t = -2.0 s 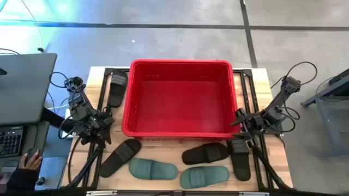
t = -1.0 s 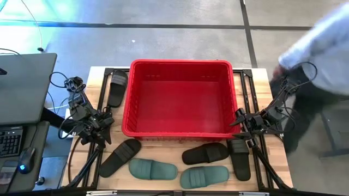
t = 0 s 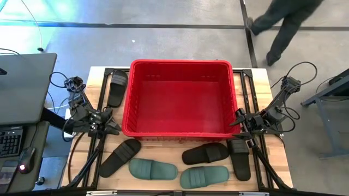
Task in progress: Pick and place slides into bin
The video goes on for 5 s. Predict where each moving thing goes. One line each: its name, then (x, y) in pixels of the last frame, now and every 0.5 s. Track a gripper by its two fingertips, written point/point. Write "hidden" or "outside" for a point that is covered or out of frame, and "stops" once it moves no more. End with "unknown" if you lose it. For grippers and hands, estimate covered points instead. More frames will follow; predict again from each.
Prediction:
left gripper: (122, 130)/(119, 134) (118, 125)/(115, 132) (111, 121)/(109, 131) (103, 99)/(102, 110) (95, 66)/(96, 75) (94, 69)/(92, 79) (99, 79)/(97, 90) (103, 77)/(102, 91) (104, 70)/(103, 84) (108, 74)/(103, 84) (111, 77)/(103, 85)
right gripper: (230, 125)/(232, 135) (230, 125)/(232, 135) (231, 120)/(234, 130) (236, 111)/(239, 122) (242, 100)/(246, 115) (226, 113)/(226, 126) (217, 120)/(215, 133) (215, 121)/(215, 134) (214, 124)/(215, 137) (212, 121)/(213, 134) (210, 118)/(211, 131)

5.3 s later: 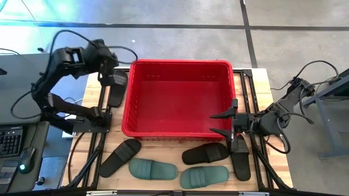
left gripper: (113, 79)/(104, 85) (119, 82)/(108, 86) (122, 81)/(110, 85) (124, 81)/(112, 85) (124, 80)/(113, 83) (123, 77)/(112, 81) (123, 74)/(113, 80) (122, 71)/(113, 78) (120, 66)/(110, 74) (120, 63)/(110, 72) (120, 60)/(110, 69)
right gripper: (209, 117)/(209, 129) (209, 117)/(209, 129) (209, 118)/(209, 129) (209, 120)/(209, 130) (209, 120)/(209, 131) (209, 120)/(209, 131) (209, 119)/(208, 129) (206, 121)/(206, 131) (202, 125)/(203, 137) (202, 124)/(201, 135) (206, 116)/(203, 126)

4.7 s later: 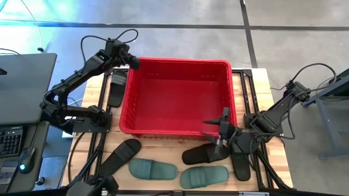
red plastic bin: (179, 98) (179, 98) (179, 98) (180, 99) (181, 99) (185, 99) (190, 97) stops
left gripper: (121, 62)/(111, 71) (120, 59)/(110, 68) (121, 61)/(110, 68) (119, 75)/(109, 82) (117, 91)/(107, 98) (119, 96)/(111, 101) (121, 99)/(112, 104) (121, 97)/(110, 102) (120, 95)/(109, 99) (120, 93)/(108, 98) (120, 91)/(108, 96)
right gripper: (202, 121)/(201, 132) (209, 112)/(204, 122) (210, 105)/(206, 115) (210, 104)/(206, 114) (210, 103)/(206, 113) (208, 107)/(205, 117) (206, 110)/(203, 120) stops

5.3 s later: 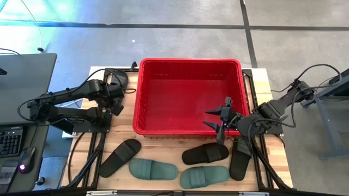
black slide sandal: (117, 88) (117, 88) (117, 88) (117, 88) (117, 88) (119, 88) (119, 87) (118, 85) (118, 82) (122, 71) (137, 67)
left gripper: (120, 90)/(107, 95) (119, 88)/(108, 93) (121, 84)/(110, 90) (121, 83)/(110, 89) (120, 83)/(111, 88) (117, 83)/(113, 86) (115, 83)/(113, 86) (114, 84)/(112, 86) (114, 82)/(112, 84) (118, 74)/(116, 77) (131, 73)/(131, 76)

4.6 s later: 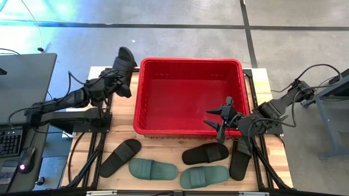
black slide sandal: (123, 69) (140, 67) (160, 61) (184, 72) (173, 91) (171, 95) (172, 97) stops
left gripper: (118, 72)/(117, 75) (135, 73)/(135, 76) (156, 70)/(156, 72) (184, 73)/(184, 76) (178, 90)/(177, 93) (176, 91)/(175, 97) (177, 89)/(174, 98) (180, 83)/(174, 95) (185, 90)/(177, 101) (185, 124)/(175, 132) (190, 155)/(180, 159)
right gripper: (206, 112)/(203, 121) (206, 111)/(203, 120) (206, 109)/(203, 119) (205, 112)/(202, 121) (205, 115)/(203, 124) (205, 116)/(203, 125) (205, 116)/(203, 125) (205, 119)/(203, 127) (212, 137)/(212, 144) (211, 148)/(212, 156) (220, 152)/(220, 161)

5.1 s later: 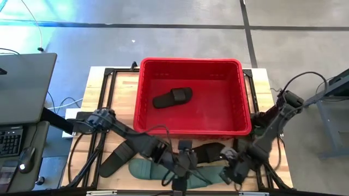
black slide sandal: (206, 154) (206, 154) (206, 154) (206, 154) (206, 154) (203, 154) (195, 150) (188, 150) (181, 145) (177, 123) (184, 99)
left gripper: (191, 161)/(181, 165) (201, 161)/(190, 167) (209, 154)/(200, 164) (209, 152)/(200, 162) (204, 157)/(193, 165) (188, 162)/(178, 169) (167, 148)/(163, 158) (161, 128)/(157, 141) (154, 109)/(151, 121) (145, 90)/(146, 101) (144, 89)/(146, 100)
right gripper: (221, 153)/(221, 162) (244, 168)/(243, 178) (245, 169)/(243, 180) (242, 166)/(240, 177) (233, 155)/(231, 166) (221, 148)/(219, 160) (211, 146)/(209, 154) (205, 147)/(205, 153) (200, 145)/(200, 149) (197, 130)/(197, 133) (202, 111)/(202, 113)

